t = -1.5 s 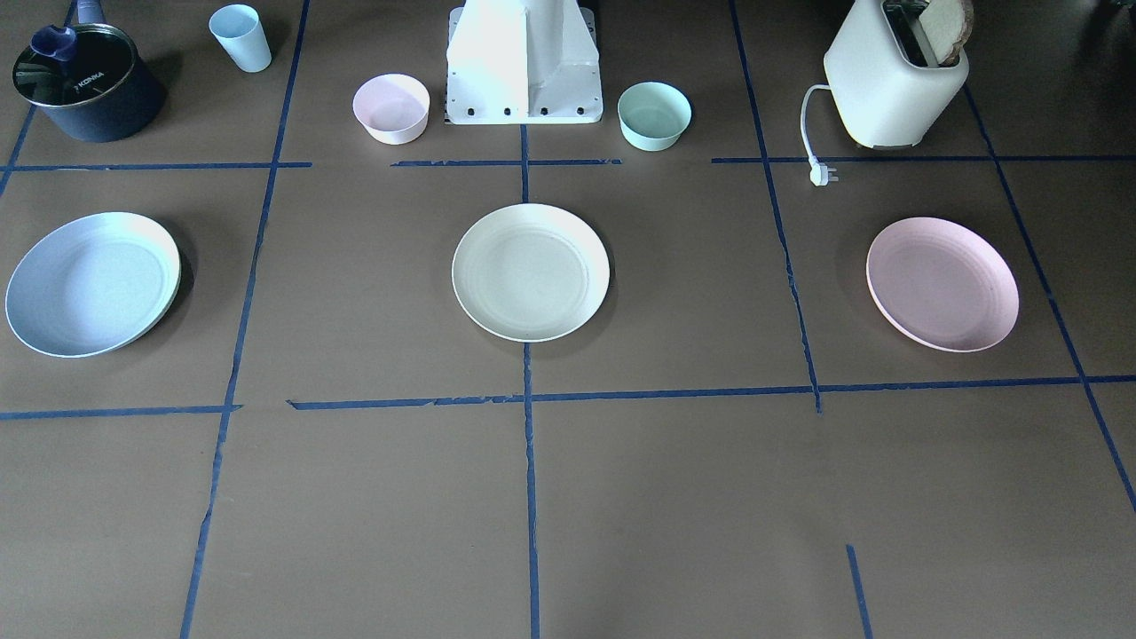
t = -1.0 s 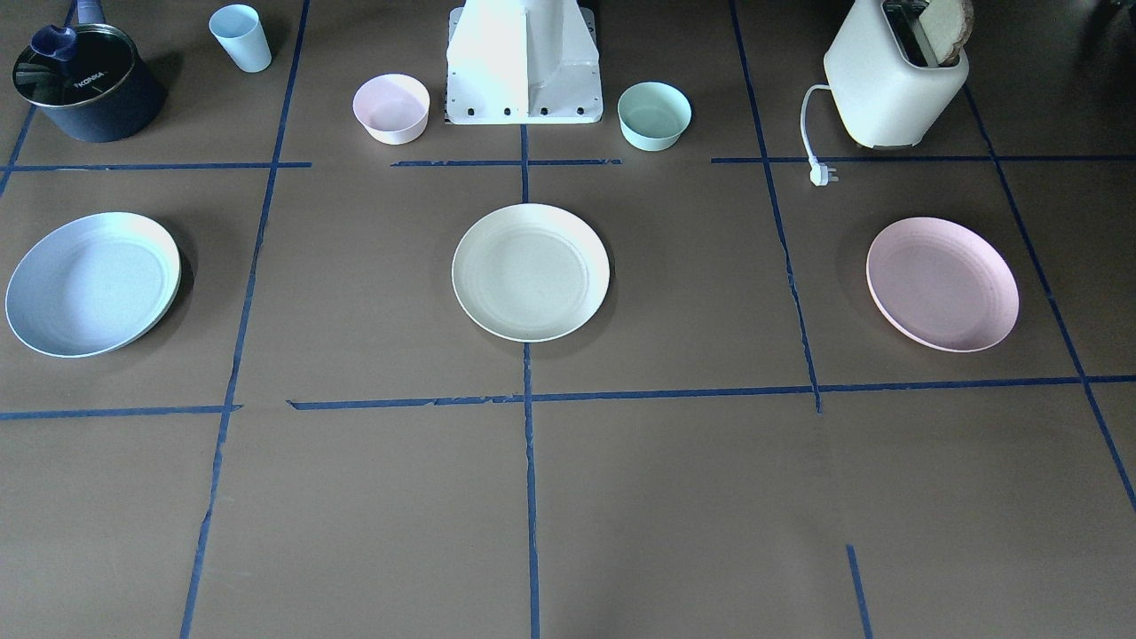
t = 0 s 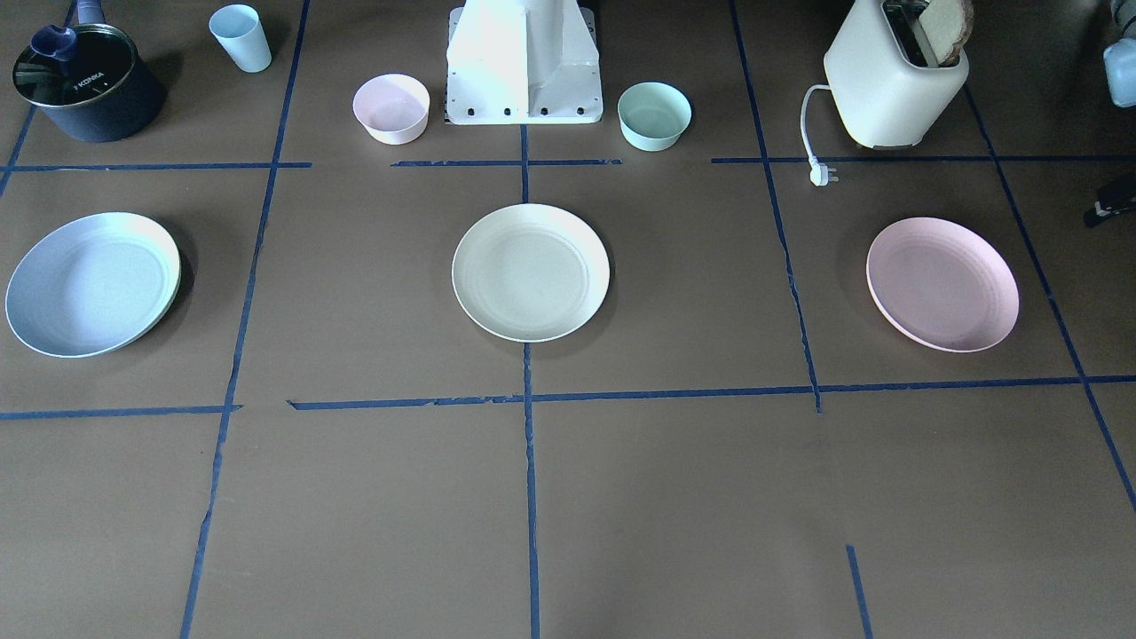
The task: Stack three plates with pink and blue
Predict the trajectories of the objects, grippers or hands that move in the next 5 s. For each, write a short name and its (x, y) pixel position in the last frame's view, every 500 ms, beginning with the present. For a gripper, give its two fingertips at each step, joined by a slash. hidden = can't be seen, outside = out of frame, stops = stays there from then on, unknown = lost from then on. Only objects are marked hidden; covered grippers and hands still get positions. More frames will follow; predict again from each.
pink plate: (943, 284) (943, 284) (943, 284) (923, 295) (820, 285) (693, 268) (636, 269) (579, 269) (531, 270) stops
robot's left gripper: outside/(1088, 222) (1070, 268)/(1018, 266) (1044, 291)/(1001, 291) (996, 301)/(987, 300) (918, 305)/(915, 304) (734, 282)/(731, 281) (620, 273)/(617, 272) (654, 287)/(611, 273) (698, 288)/(641, 272) (702, 289)/(645, 273) (707, 290)/(650, 276)
robot's right gripper: outside outside outside outside outside outside outside outside outside outside (19, 301)/outside

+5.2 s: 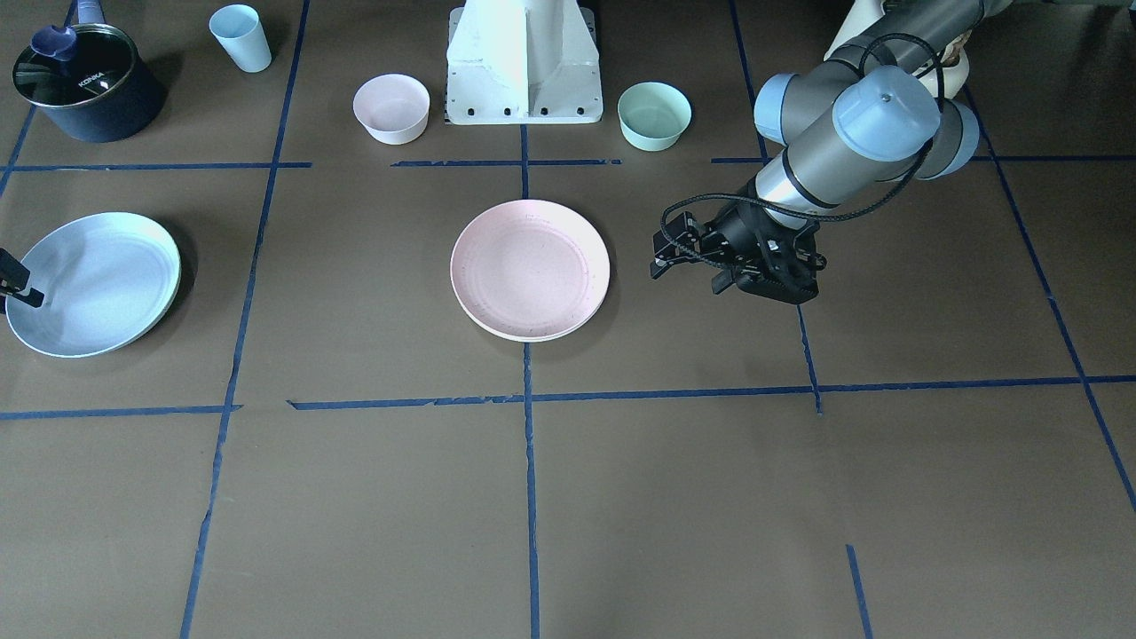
light blue plate: (92, 284) (149, 282) (287, 273) (436, 262) (532, 258) stops
robot's left gripper: (708, 291)/(651, 276) (708, 289)/(650, 274) (706, 286)/(649, 271) (710, 288)/(652, 273) (712, 289)/(654, 274) (762, 297)/(706, 286) (958, 307)/(900, 293) outside/(1123, 259) outside outside outside
robot's right gripper: (25, 305)/outside (57, 300)/(54, 301) (227, 272)/(224, 273) (400, 260)/(398, 261) (468, 252)/(445, 259) (380, 278)/(324, 286) (98, 301)/(33, 314) outside outside stops

